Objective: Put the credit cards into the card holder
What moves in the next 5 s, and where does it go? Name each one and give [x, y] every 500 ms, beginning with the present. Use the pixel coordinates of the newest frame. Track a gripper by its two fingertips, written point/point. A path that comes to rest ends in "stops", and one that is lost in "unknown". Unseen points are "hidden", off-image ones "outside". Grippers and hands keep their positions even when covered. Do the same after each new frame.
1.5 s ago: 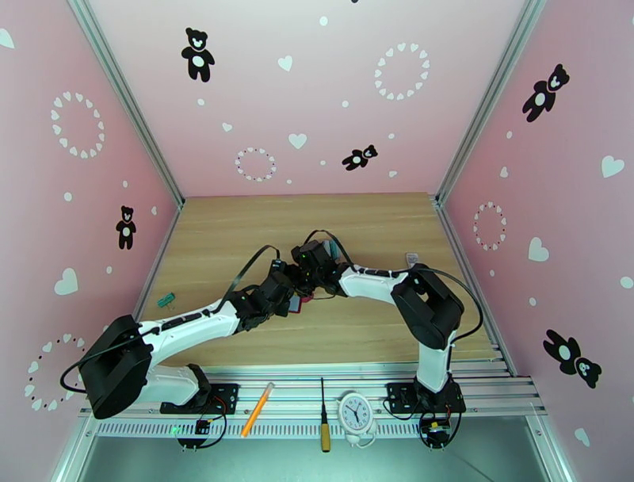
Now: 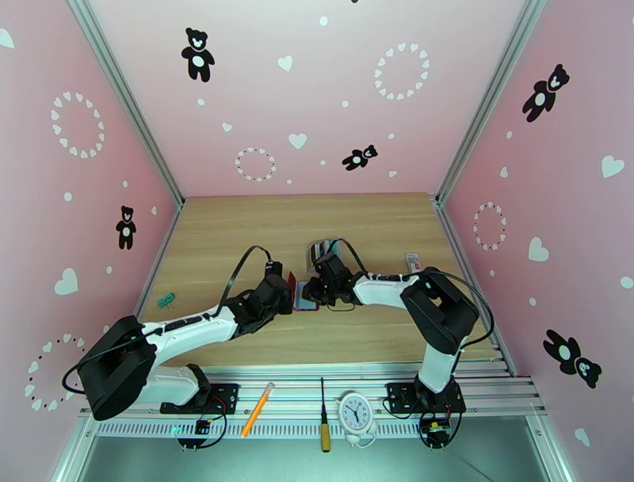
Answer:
left gripper: [292, 301]/[288, 296] [290, 301]/[285, 295] [287, 301]/[282, 295] [291, 296]/[287, 291] [296, 292]/[291, 288] [300, 291]/[296, 287] [305, 296]/[302, 292] [300, 300]/[298, 295] stops

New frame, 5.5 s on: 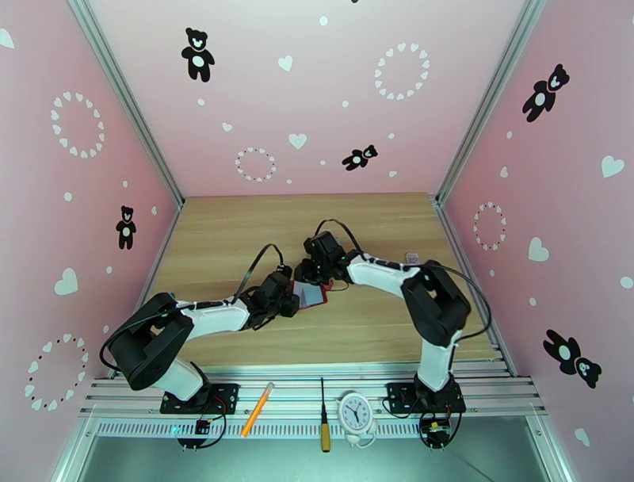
left gripper: [298, 304]/[296, 300] [293, 301]/[290, 297] [285, 301]/[282, 296] [289, 299]/[286, 294] [290, 300]/[287, 295] [290, 301]/[287, 296] [289, 301]/[286, 296] [288, 299]/[285, 294] [287, 294]/[285, 289] [288, 276]/[287, 270] [303, 257]/[302, 251]
right gripper: [297, 279]/[295, 273] [302, 287]/[300, 281] [301, 290]/[299, 284] [296, 290]/[294, 284] [294, 287]/[292, 281] [295, 286]/[293, 280] [297, 289]/[295, 283] [296, 290]/[294, 284] [297, 290]/[295, 284] [301, 278]/[299, 272] [316, 260]/[314, 253]

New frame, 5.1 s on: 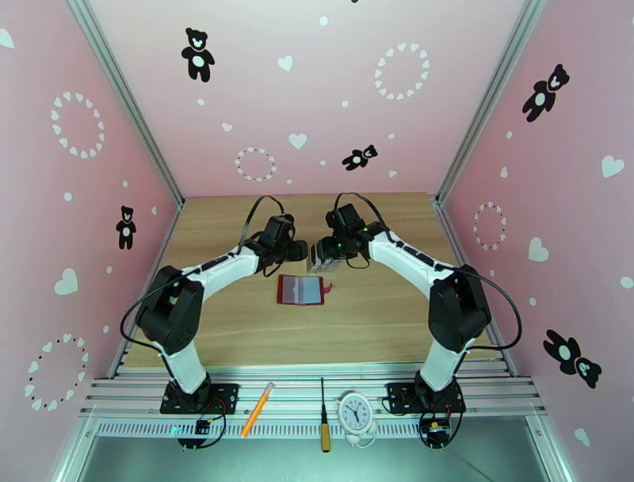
right gripper: [320, 256]/[317, 249] [332, 253]/[330, 246] [334, 251]/[332, 244] [332, 249]/[330, 243] [331, 250]/[327, 245] stops

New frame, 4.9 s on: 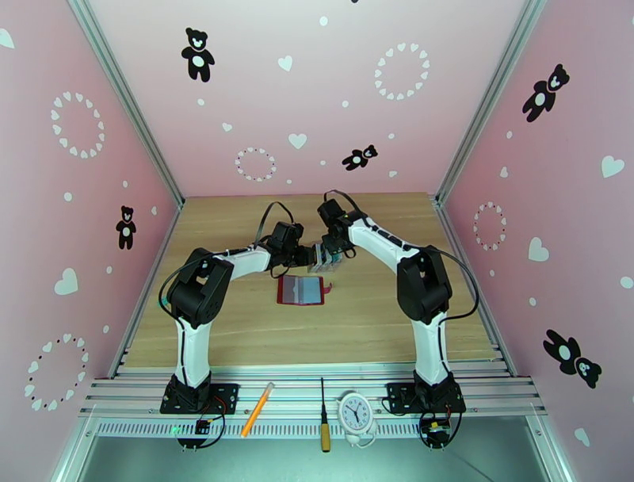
right gripper: [330, 252]/[325, 248] [330, 252]/[325, 248] [329, 253]/[324, 249] [329, 254]/[324, 250] [329, 254]/[324, 251] [328, 255]/[324, 251] [326, 254]/[323, 252] [325, 252]/[322, 250] [329, 248]/[327, 245] [335, 250]/[333, 247] [338, 260]/[337, 257]

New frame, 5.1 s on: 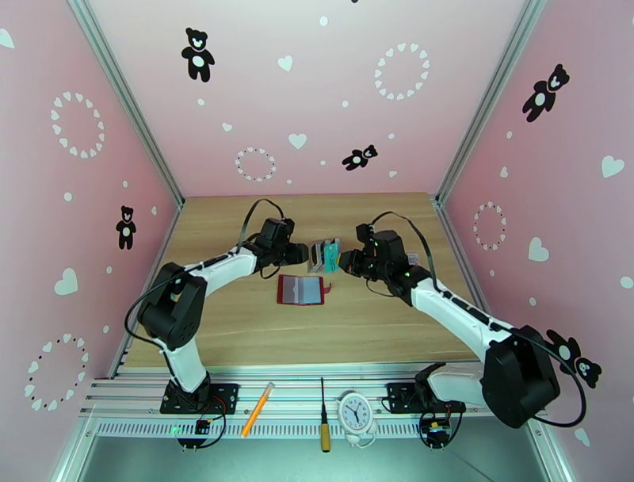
teal credit card: [330, 258] [320, 271] [309, 281] [307, 284] stops
left gripper: [308, 257]/[307, 250] [294, 273]/[293, 266] [292, 282]/[291, 275] [293, 287]/[292, 280] [293, 291]/[292, 284] stops
right gripper: [339, 262]/[338, 259] [328, 275]/[327, 272] [317, 285]/[316, 282] [314, 286]/[313, 283] stops

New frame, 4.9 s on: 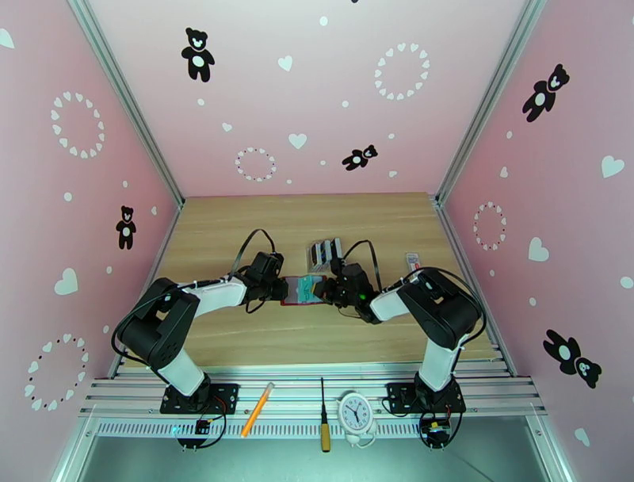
right gripper: [314, 292]/[313, 289] [312, 288]/[311, 284] [311, 293]/[310, 287] [310, 293]/[308, 287] [310, 294]/[308, 288] [307, 291]/[304, 286] stops

